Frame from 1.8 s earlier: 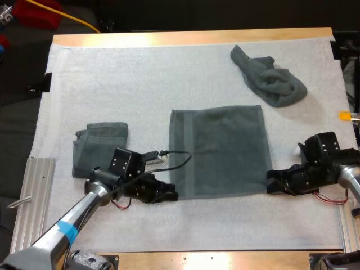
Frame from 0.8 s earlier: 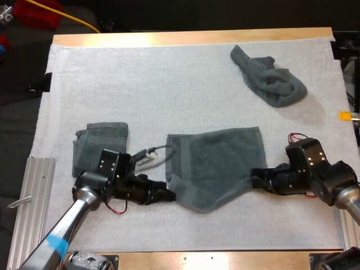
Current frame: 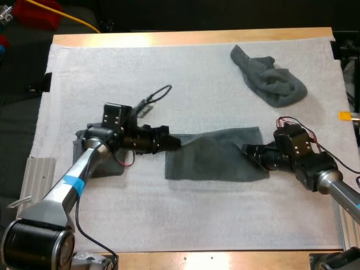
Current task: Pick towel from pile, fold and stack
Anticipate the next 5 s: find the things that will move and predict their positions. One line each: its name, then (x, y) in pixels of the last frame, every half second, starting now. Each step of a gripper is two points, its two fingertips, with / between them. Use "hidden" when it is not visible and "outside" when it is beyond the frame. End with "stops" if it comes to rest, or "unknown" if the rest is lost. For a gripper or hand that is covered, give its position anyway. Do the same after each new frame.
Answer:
robot's left gripper: (184, 144)/(184, 143) (177, 139)/(177, 139) (174, 142)/(183, 130) (164, 140)/(176, 134) (150, 156)/(165, 154) (149, 159)/(163, 158) (150, 162)/(164, 161) stops
robot's right gripper: (253, 152)/(254, 152) (261, 138)/(262, 138) (252, 132)/(267, 134) (255, 139)/(276, 138) (268, 166)/(291, 162) (284, 154)/(309, 151) (284, 151)/(303, 151) (272, 154)/(286, 156) (261, 155)/(275, 157) (246, 158)/(261, 159) (258, 166)/(259, 167)

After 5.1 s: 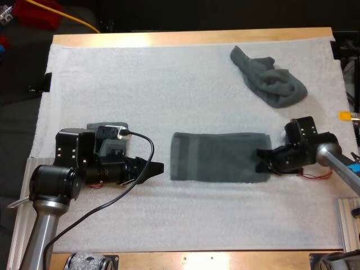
gray towel: (220, 157) (257, 159) (257, 158) (248, 158) (241, 158) stops
robot's right gripper: (263, 168)/(264, 168) (302, 165)/(304, 164) (283, 159)/(284, 159) (253, 160)/(253, 160) (237, 162)/(238, 162) (229, 165)/(236, 164) (217, 162)/(231, 160) (218, 163)/(232, 161) (233, 159)/(249, 155) (252, 166)/(271, 161) (267, 173)/(286, 166)

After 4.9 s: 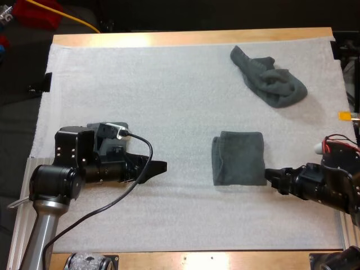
gray towel: (239, 159) (239, 159) (239, 159) (239, 159) (239, 159) (239, 159) (240, 159) (241, 159) (242, 158) (235, 153) (211, 142)
robot's left gripper: (152, 161)/(167, 162) (171, 161)/(189, 162) (193, 161)/(212, 159) (201, 156)/(219, 150) (203, 166)/(223, 159) (211, 167)/(229, 159) (223, 168)/(242, 160) (230, 170)/(249, 162) (237, 168)/(243, 166) (240, 163)/(241, 162) (213, 142)/(214, 142)
robot's right gripper: (266, 173)/(286, 166) (265, 174)/(289, 165) (265, 175)/(289, 164) (265, 176)/(289, 163) (265, 176)/(289, 163) (266, 181)/(291, 168) stops

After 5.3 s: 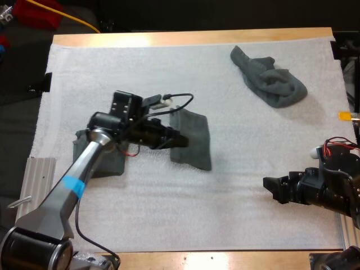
gray towel: (190, 138) (146, 137) (119, 137) (113, 140) (105, 142) (103, 146) (101, 149) stops
robot's left gripper: (189, 141)/(190, 141) (142, 135)/(143, 135) (120, 135)/(122, 135) (111, 139)/(113, 138) (101, 140)/(104, 140) (81, 147)/(99, 144) (70, 142)/(96, 138) (92, 124)/(117, 123) (92, 113)/(117, 112) (100, 126)/(124, 125) (103, 131)/(126, 129)
robot's right gripper: (265, 182)/(289, 169) (265, 182)/(289, 169) (264, 183)/(288, 169) (264, 183)/(288, 169) (264, 183)/(288, 169) (264, 183)/(288, 169) (263, 184)/(286, 170) (254, 173)/(276, 157) (253, 170)/(273, 153) stops

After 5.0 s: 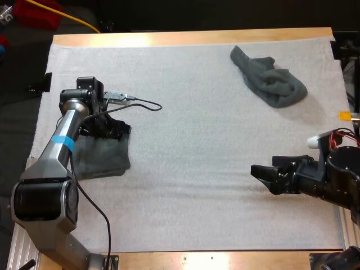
robot's left gripper: (103, 131)/(126, 129) (95, 130)/(120, 129) (99, 150)/(123, 148) (95, 137)/(120, 135) (87, 124)/(114, 121) (79, 125)/(108, 123) (75, 131)/(105, 129) (69, 136)/(100, 135) (69, 160)/(102, 163) (53, 206)/(89, 211) (54, 235)/(89, 241)
robot's right gripper: (252, 169)/(273, 153) (252, 169)/(273, 153) (251, 171)/(272, 154) (251, 171)/(272, 154) (268, 153)/(296, 140) (279, 146)/(309, 133) (287, 140)/(317, 130) (327, 134)/(359, 129) (336, 144)/outside (342, 170)/outside (345, 199)/outside

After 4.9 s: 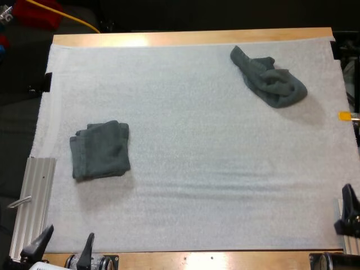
robot's left gripper: (52, 233)/(88, 239) (57, 240)/(91, 246) (78, 206)/(109, 210) (80, 198)/(110, 203) stops
robot's right gripper: (346, 190)/outside (340, 209)/outside (324, 199)/(358, 194) (319, 200)/(352, 195) stops

